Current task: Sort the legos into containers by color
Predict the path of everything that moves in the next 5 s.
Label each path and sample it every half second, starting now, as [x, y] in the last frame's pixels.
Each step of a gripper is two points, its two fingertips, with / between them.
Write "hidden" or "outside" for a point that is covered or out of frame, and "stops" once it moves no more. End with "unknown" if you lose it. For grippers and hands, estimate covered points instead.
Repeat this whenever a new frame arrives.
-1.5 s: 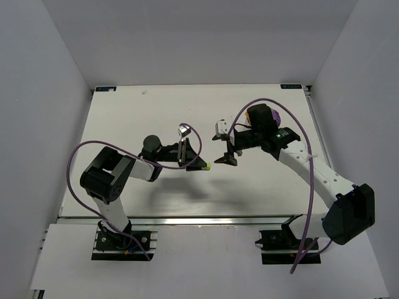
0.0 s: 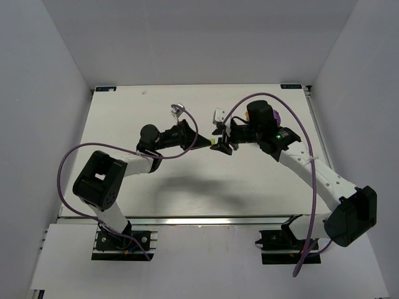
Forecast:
lime green lego brick: [211, 142] [213, 139] [213, 138] [214, 138] [214, 138] [242, 126] [260, 105] [265, 98] [264, 101] [267, 105] [265, 108]
robot's left gripper: [212, 143]/[211, 142] [212, 141]/[212, 140] [213, 140]/[213, 139] [213, 140]/[213, 138] [213, 140]/[212, 137] [203, 131]/[207, 128] [181, 136]/[194, 142] [177, 139]/[190, 147] stops
robot's right gripper: [209, 147]/[211, 134] [210, 143]/[211, 136] [210, 145]/[212, 133] [211, 143]/[212, 134] [211, 141]/[212, 135] [237, 129]/[240, 123] [262, 101]/[266, 97] [267, 100]/[269, 96] [264, 105]/[266, 101] [268, 110]/[270, 106] [266, 111]/[268, 107]

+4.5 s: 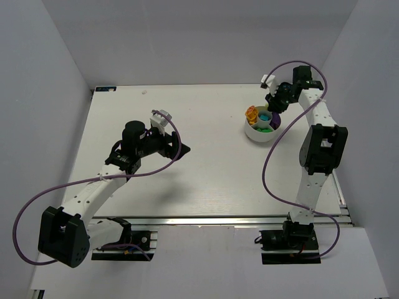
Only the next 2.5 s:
lime green lego brick: [267, 105] [265, 108] [262, 110] [260, 113] stops
robot's right gripper: [268, 110]/[270, 106] [267, 111]/[268, 107] [265, 113]/[267, 108] [264, 113]/[267, 106] [265, 93]/[279, 81] [252, 135]/[263, 129]

